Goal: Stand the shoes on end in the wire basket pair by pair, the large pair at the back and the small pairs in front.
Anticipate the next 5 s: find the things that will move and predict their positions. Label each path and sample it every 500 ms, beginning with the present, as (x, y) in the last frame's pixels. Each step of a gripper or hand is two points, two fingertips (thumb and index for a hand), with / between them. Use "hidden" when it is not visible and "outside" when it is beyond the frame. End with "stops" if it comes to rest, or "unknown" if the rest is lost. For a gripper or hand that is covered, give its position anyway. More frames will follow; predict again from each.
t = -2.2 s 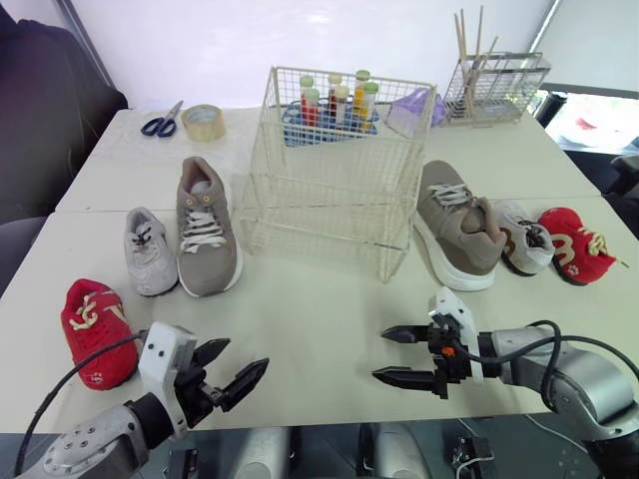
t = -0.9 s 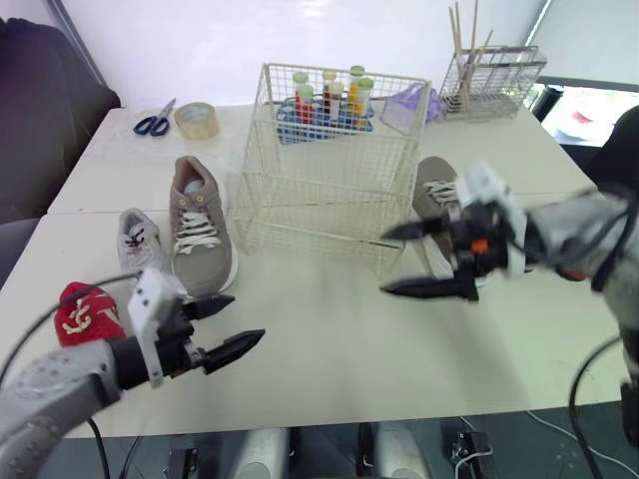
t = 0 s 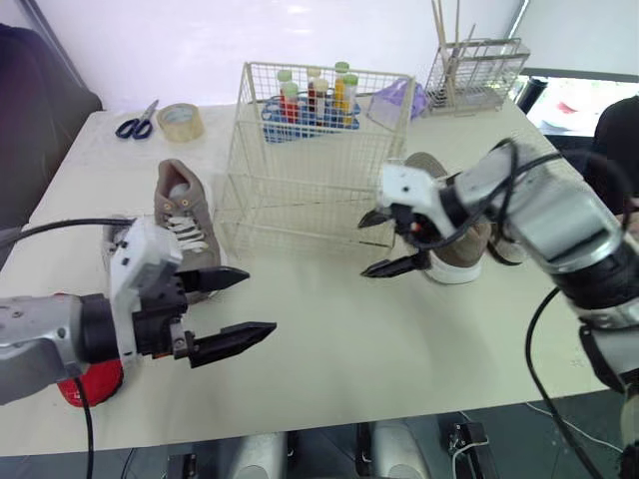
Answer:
white wire basket: (316, 168) (308, 168) (309, 180) (312, 184) (316, 184) (321, 186) (323, 186) (323, 186) (319, 186) (313, 185) (313, 182)
large grey sneaker: (443, 218) (438, 218) (440, 216) (443, 217) (445, 218) (447, 220) (447, 214) (445, 210) (438, 209) (435, 201) (465, 146)
left gripper: (250, 275)/(278, 324) (259, 272)/(287, 322) (260, 277)/(287, 327) (263, 277)/(287, 324) (274, 276)/(296, 321) (317, 283)/(337, 331) (318, 291)/(340, 342) (313, 291)/(336, 341) (311, 291)/(336, 339) (307, 288)/(333, 336) (300, 275)/(324, 320)
right gripper: (357, 227)/(360, 274) (359, 237)/(356, 247) (373, 252)/(370, 263) (379, 240)/(381, 268) (405, 227)/(404, 268) (491, 245)/(455, 264) (488, 241)/(445, 249) (495, 229)/(457, 236) (485, 219)/(457, 226) (475, 203)/(457, 209) (511, 146)/(499, 152)
hand on the right: outside (615, 194)/(611, 216) (619, 198)/(613, 218) outside outside (629, 205)/(623, 226) (632, 207)/(621, 228) (631, 206)/(621, 227) (625, 202)/(615, 223) (621, 198)/(613, 220) outside

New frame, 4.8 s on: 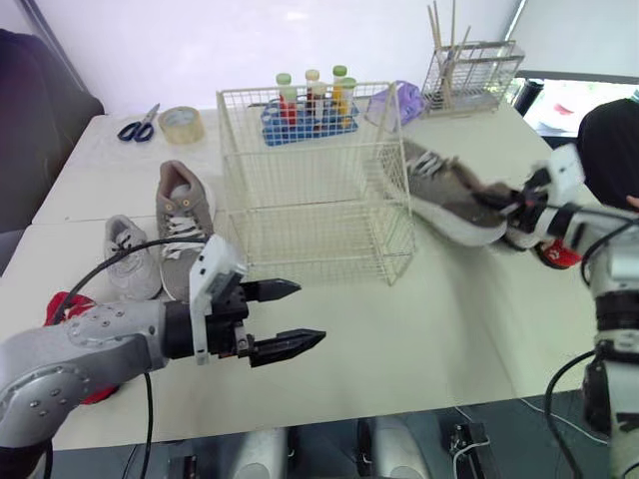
white wire basket: (315, 184) (307, 181) (301, 179) (303, 178) (303, 178) (303, 178) (303, 178) (307, 178) (305, 178) (315, 177) (315, 177)
large grey sneaker: (444, 192) (457, 78) (377, 86) (301, 210) (305, 235) (309, 260) (308, 281) (310, 251) (295, 172) (314, 168) (323, 163)
large grey sneaker: (188, 232) (180, 234) (173, 237) (174, 236) (174, 236) (174, 236) (174, 236) (180, 233) (178, 234) (189, 229) (188, 230)
left gripper: (302, 286)/(326, 333) (281, 258)/(304, 298) (180, 240)/(201, 267) (91, 240)/(109, 262) (152, 247)/(158, 281) (213, 253)/(208, 299) (258, 271)/(256, 329) (262, 279)/(272, 297) (255, 237)/(274, 244) (272, 229)/(289, 240) (281, 224)/(298, 235)
right gripper: (487, 190)/(471, 195) (514, 74)/(505, 82) (458, 48)/(455, 64) (391, 129)/(397, 157) (386, 150)/(395, 176) (381, 171)/(393, 196) (375, 188)/(390, 211) (411, 60)/(435, 152) (382, 193)/(396, 210) (381, 161)/(374, 175) (380, 160)/(368, 173)
hand on the right: (627, 198)/(621, 220) outside (618, 183)/(606, 207) (620, 184)/(609, 208) (621, 187)/(611, 211) (621, 191)/(613, 214) (621, 193)/(614, 216) (623, 197)/(615, 220) outside outside (625, 201)/(619, 222)

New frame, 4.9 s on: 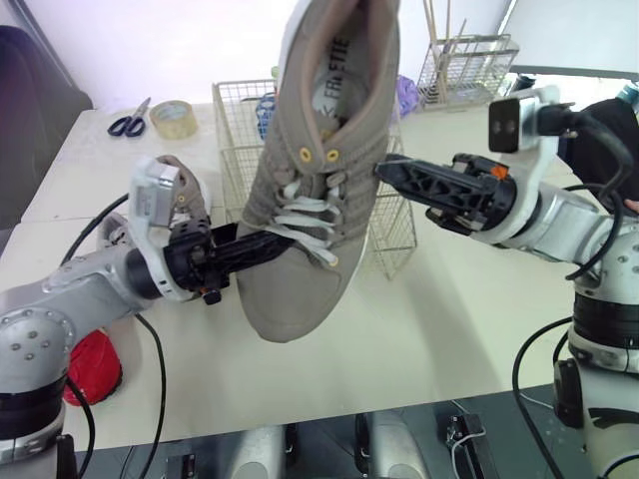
white wire basket: (315, 177) (315, 177) (315, 177) (315, 177) (307, 178) (298, 181) (294, 183) (296, 182) (296, 182) (298, 182) (304, 182)
large grey sneaker: (321, 164) (329, 160) (327, 161) (357, 119) (382, 48) (367, 35) (330, 78) (326, 95) (333, 100) (326, 117) (330, 119)
large grey sneaker: (188, 230) (188, 230) (188, 230) (188, 230) (180, 233) (170, 237) (166, 239) (167, 238) (167, 238) (170, 237) (176, 235)
left gripper: (280, 226)/(297, 237) (285, 220)/(304, 231) (285, 222)/(304, 238) (254, 204)/(274, 236) (217, 198)/(243, 236) (180, 205)/(208, 242) (192, 211)/(220, 246) (199, 209)/(228, 244) (207, 213)/(235, 246) (201, 210)/(229, 242) (152, 180)/(184, 203)
right gripper: (384, 157)/(374, 170) (361, 172)/(343, 185) (360, 170)/(340, 178) (391, 123)/(373, 125) (415, 37)/(399, 36) (399, 14)/(384, 16) (357, 60)/(340, 88) (357, 80)/(333, 122) (371, 73)/(348, 119) (407, 58)/(387, 109) (392, 77)/(366, 123)
hand on the right: (625, 201)/(619, 222) (625, 201)/(619, 222) (625, 201)/(619, 222) outside outside outside (609, 187)/(602, 210) (609, 187)/(602, 210) (609, 187)/(602, 210) outside outside

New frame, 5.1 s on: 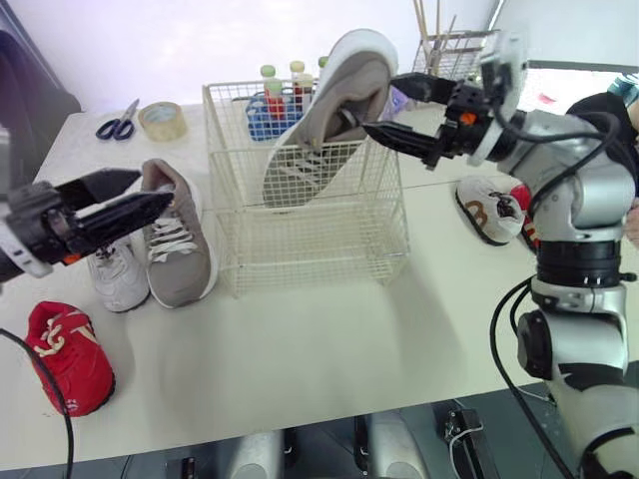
large grey sneaker: (330, 120) (330, 120) (321, 117) (341, 98) (341, 100) (336, 107) (333, 111) (338, 104) (343, 98) (348, 98) (345, 103)
left gripper: (142, 174)/(175, 196) (165, 181)/(194, 202) (174, 175)/(204, 193) (175, 175)/(204, 192) (177, 175)/(207, 191) (179, 174)/(209, 191) (181, 174)/(212, 191) (183, 176)/(214, 192) (185, 178)/(216, 194) stops
right gripper: (389, 81)/(361, 126) (402, 85)/(358, 106) (379, 92)/(364, 98) (382, 49)/(369, 58) (387, 49)/(365, 66) (392, 60)/(358, 87) (396, 67)/(355, 100) (393, 61)/(365, 85) (390, 54)/(375, 71) (399, 61)/(385, 73) (388, 46)/(356, 83)

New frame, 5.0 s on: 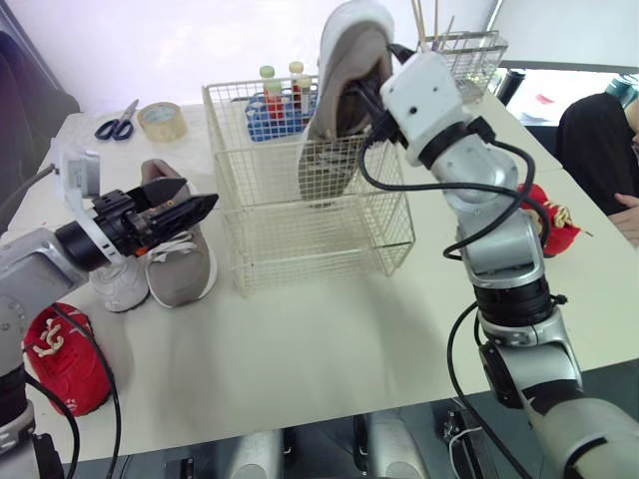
large grey sneaker: (345, 103) (337, 112) (337, 112) (335, 112) (337, 112) (338, 103) (338, 80) (343, 84) (347, 89) (353, 93) (358, 96)
left gripper: (188, 180)/(219, 196) (192, 182)/(222, 197) (143, 153)/(179, 164) (163, 159)/(199, 178) (189, 177)/(223, 201) (187, 183)/(221, 205) (189, 185)/(223, 205) (188, 182)/(223, 202) (186, 179)/(223, 198) (185, 178)/(222, 196) (178, 179)/(212, 195)
right gripper: (388, 46)/(356, 83) (422, 31)/(382, 70) (421, 53)/(395, 83) (405, 94)/(381, 111) (400, 94)/(371, 101) (390, 79)/(377, 82) (384, 33)/(377, 52) (388, 41)/(380, 59) (392, 50)/(382, 66) (403, 54)/(383, 75) (443, 42)/(409, 74)

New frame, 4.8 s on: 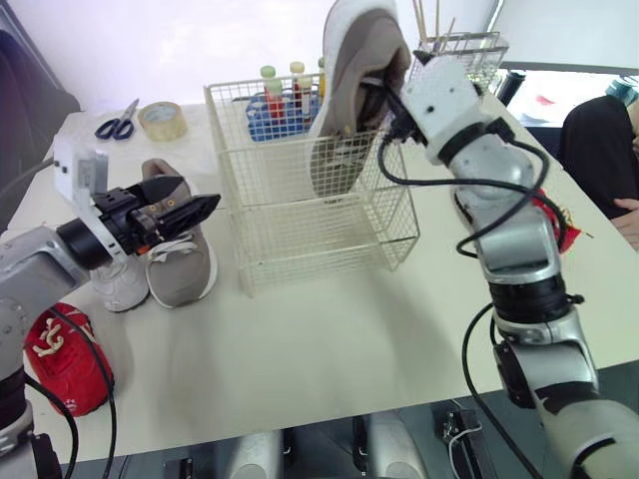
large grey sneaker: (178, 235) (175, 236) (176, 234) (171, 235) (176, 232) (185, 226) (134, 133) (215, 20) (249, 39) (276, 58) (271, 73)
left gripper: (185, 178)/(221, 196) (167, 182)/(199, 195) (105, 181)/(119, 183) (143, 218)/(154, 216) (160, 231)/(170, 228) (166, 231)/(176, 225) (112, 150)/(121, 138) (190, 12)/(198, 22) (215, 13)/(229, 29) (235, 20)/(255, 41) (230, 48)/(256, 72)
right gripper: (415, 52)/(382, 83) (485, 26)/(448, 60) (316, 132)/(341, 201) (303, 148)/(319, 221) (316, 157)/(325, 228) (345, 194)/(355, 262) (374, 151)/(367, 211) (434, 120)/(414, 175) (452, 112)/(423, 160) (463, 113)/(427, 155) (447, 147)/(417, 187)

